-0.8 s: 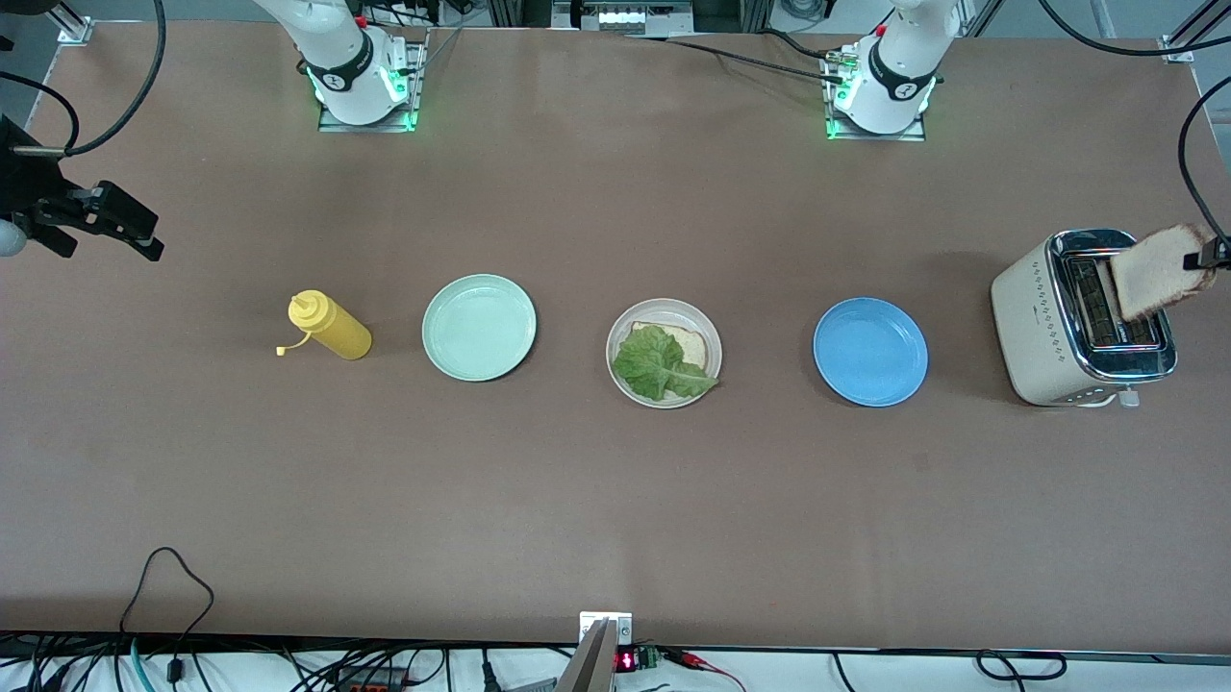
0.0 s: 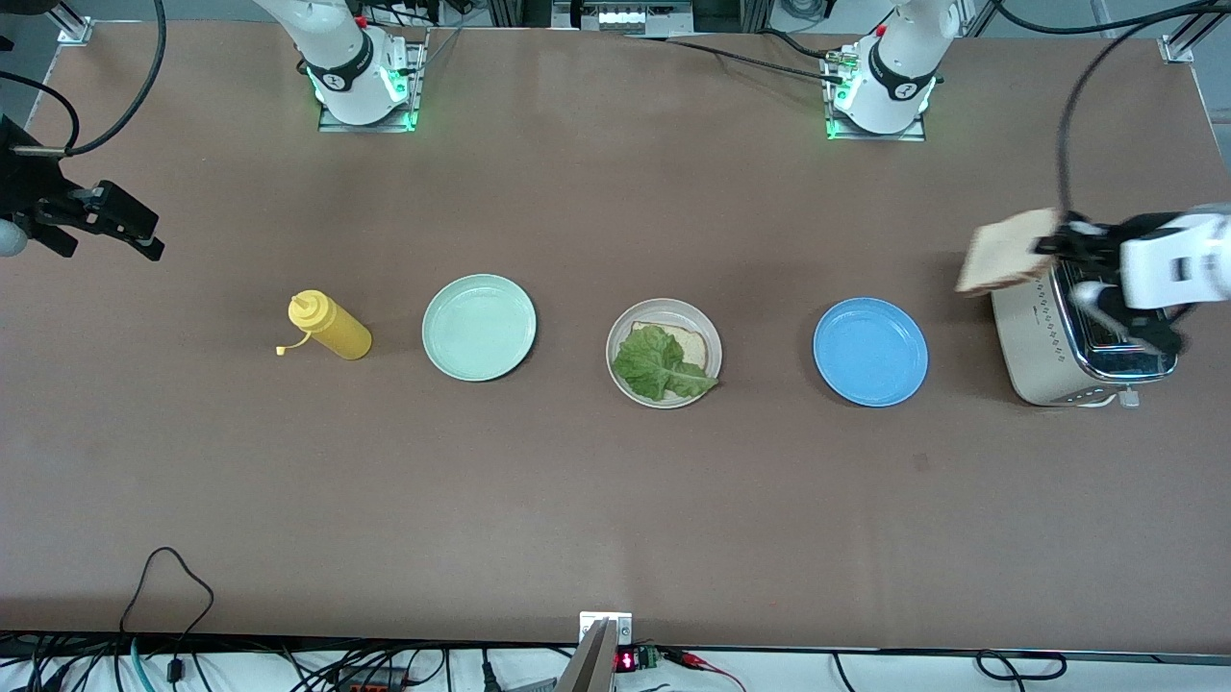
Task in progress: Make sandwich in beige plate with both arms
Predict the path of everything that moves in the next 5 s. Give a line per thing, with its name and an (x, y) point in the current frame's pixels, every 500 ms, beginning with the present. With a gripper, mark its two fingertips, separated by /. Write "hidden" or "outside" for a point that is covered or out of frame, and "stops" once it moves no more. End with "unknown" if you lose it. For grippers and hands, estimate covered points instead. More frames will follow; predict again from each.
slice of bread: (1008, 252) (814, 281) (711, 328) (674, 338) (656, 344) stops
robot's left gripper: (1037, 246)/(1042, 249) (844, 280)/(847, 282) (738, 325)/(741, 327) (688, 330)/(690, 331) (682, 339)/(684, 341) (683, 344)/(685, 346) (705, 348)/(718, 361) (733, 338)/(755, 360) (798, 316)/(833, 342) (864, 293)/(918, 320) (946, 285)/(1014, 307)

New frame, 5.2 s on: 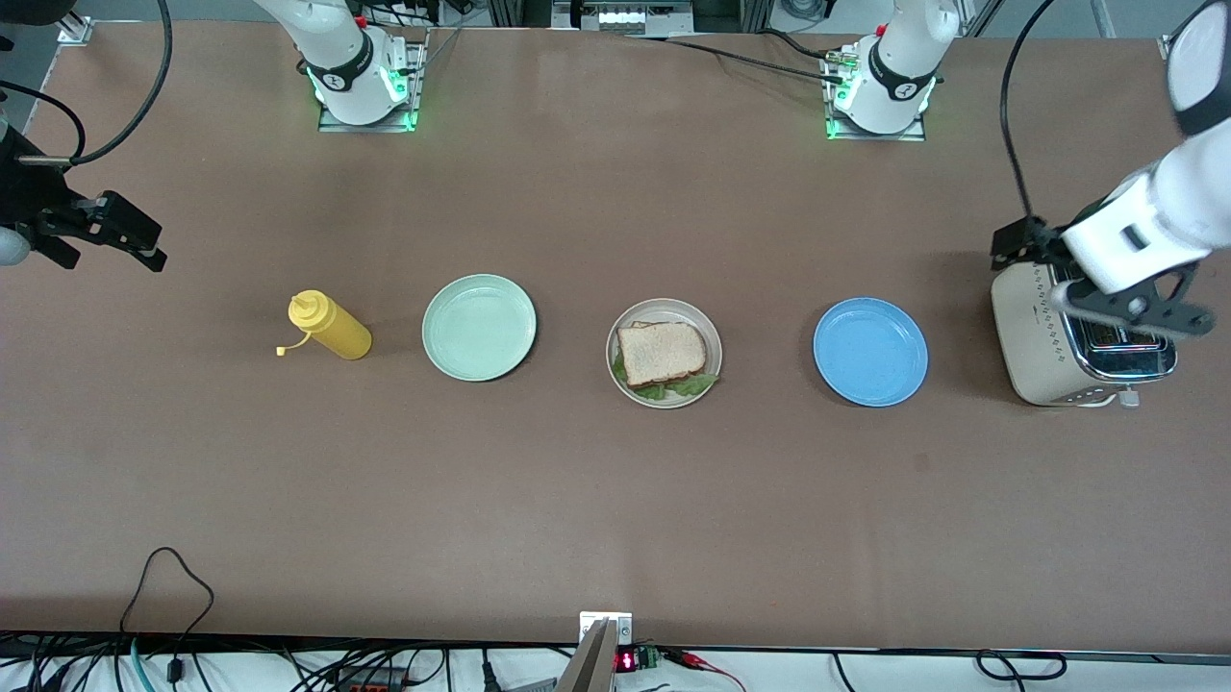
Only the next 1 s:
robot's left gripper: (996, 264)/(1071, 281) (1010, 249)/(1086, 260) (1007, 242)/(1082, 253)

